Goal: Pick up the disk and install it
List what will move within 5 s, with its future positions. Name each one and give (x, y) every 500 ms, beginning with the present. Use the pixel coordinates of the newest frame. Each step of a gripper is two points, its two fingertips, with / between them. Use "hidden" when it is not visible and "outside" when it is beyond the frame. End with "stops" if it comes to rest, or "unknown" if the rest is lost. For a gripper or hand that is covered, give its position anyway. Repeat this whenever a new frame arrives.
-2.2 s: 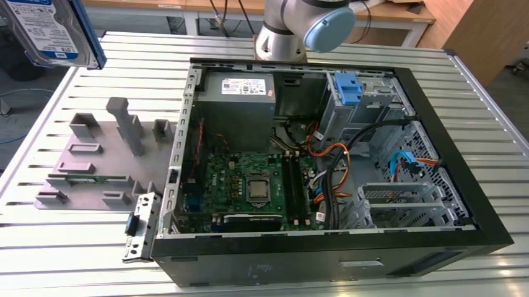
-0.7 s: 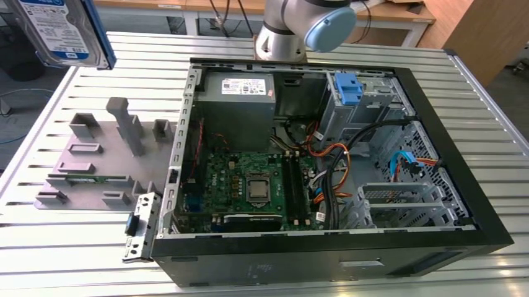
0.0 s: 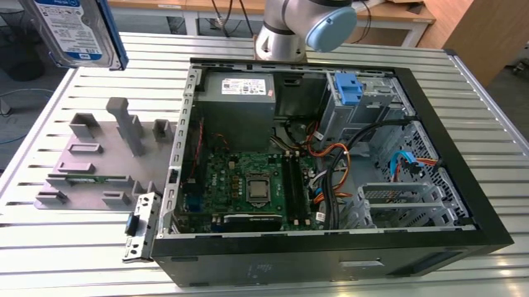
hard disk in blue caddy: (74, 26) (84, 27) (93, 27) (102, 27) (112, 28) (121, 28) (130, 28) (137, 28) (144, 29) (151, 29) (155, 29)
gripper: outside outside outside outside outside outside/(107, 0) outside/(118, 1) outside/(128, 1) outside/(136, 2) outside/(144, 2) outside/(146, 2)

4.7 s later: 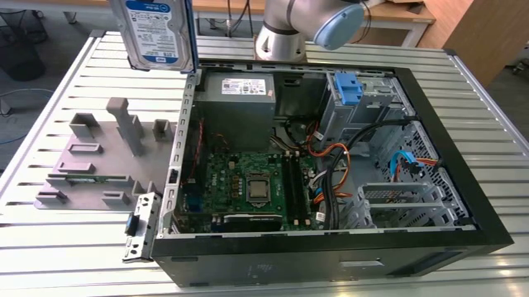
hard disk in blue caddy: (154, 29) (155, 29) (157, 29) (158, 29) (160, 29) (163, 29) (167, 30) (171, 30) stops
gripper: outside/(145, 2) outside/(146, 2) outside/(148, 2) outside/(150, 2) outside/(152, 2) outside/(156, 2) outside/(161, 3) outside/(165, 3) stops

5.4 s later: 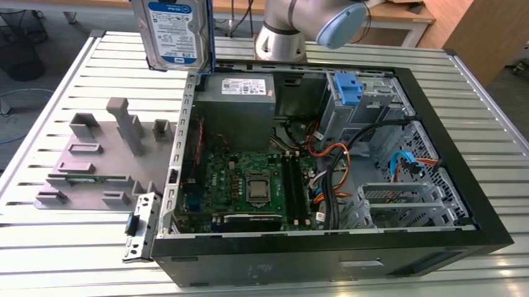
hard disk in blue caddy: (174, 30) (174, 30) (174, 30) (174, 30) (174, 31) (174, 31) (175, 31) (176, 31) (179, 31) (182, 31) (186, 32)
gripper: outside/(167, 3) outside/(169, 3) outside/(169, 3) outside/(169, 3) outside/(169, 4) outside/(169, 4) outside/(169, 4) outside/(170, 5) outside/(173, 5) outside/(177, 5) outside/(181, 5)

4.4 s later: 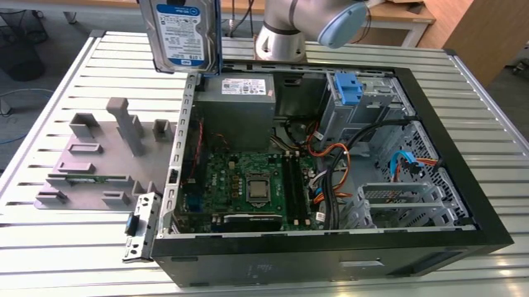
hard disk in blue caddy: (182, 31) (185, 32) (188, 32) (192, 32) (195, 32) (198, 32) (201, 32) (204, 33) (207, 33) (209, 33) (212, 33)
gripper: outside/(176, 5) outside/(180, 5) outside/(183, 6) outside/(187, 6) outside/(191, 6) outside/(194, 6) outside/(197, 7) outside/(201, 7) outside/(204, 7) outside/(206, 7) outside/(209, 7)

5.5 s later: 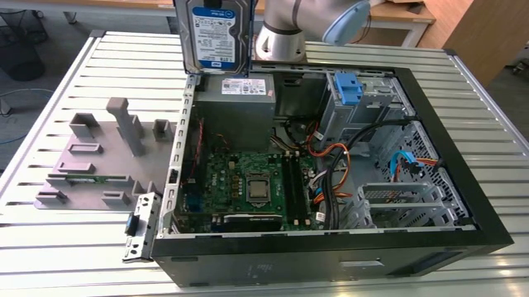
hard disk in blue caddy: (215, 33) (216, 33) (218, 34) (219, 34) (221, 34) (222, 34) (224, 34) (226, 34) (228, 34) (230, 34) (233, 34)
gripper: outside/(212, 7) outside/(215, 8) outside/(215, 8) outside/(216, 8) outside/(218, 8) outside/(220, 8) outside/(223, 8) outside/(225, 8) outside/(227, 8) outside/(229, 8) outside/(232, 8)

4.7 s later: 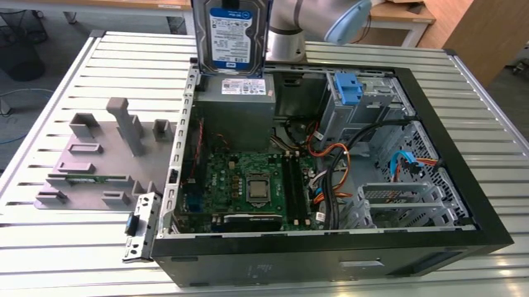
hard disk in blue caddy: (231, 34) (234, 34) (237, 35) (240, 35) (243, 35) (245, 35) (246, 35) (248, 35) stops
gripper: outside/(230, 8) outside/(233, 8) outside/(237, 9) outside/(240, 9) outside/(242, 9) outside/(244, 9) outside/(245, 9) outside/(247, 9) stops

